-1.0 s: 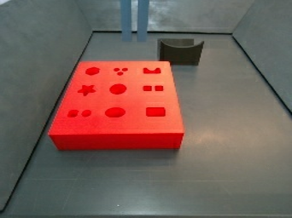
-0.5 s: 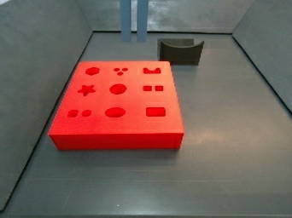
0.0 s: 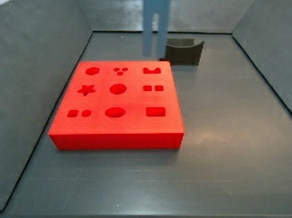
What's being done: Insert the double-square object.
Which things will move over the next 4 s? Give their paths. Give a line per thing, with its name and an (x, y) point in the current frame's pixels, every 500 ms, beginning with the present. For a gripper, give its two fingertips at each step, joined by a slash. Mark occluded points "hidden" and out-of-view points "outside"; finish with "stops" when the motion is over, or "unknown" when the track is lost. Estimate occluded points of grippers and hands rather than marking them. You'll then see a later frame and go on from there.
blue double-square peg: (156, 6) (165, 24) (163, 41) (161, 45) (160, 46) (159, 48) (158, 50) (157, 53) (155, 58)
gripper: outside (180, 11)/(156, 10) (176, 25)/(153, 23) (174, 30)/(151, 29) (172, 31)/(151, 30) (171, 34)/(149, 32) (170, 36)/(148, 34) (170, 36)/(149, 35) (167, 41)/(146, 40)

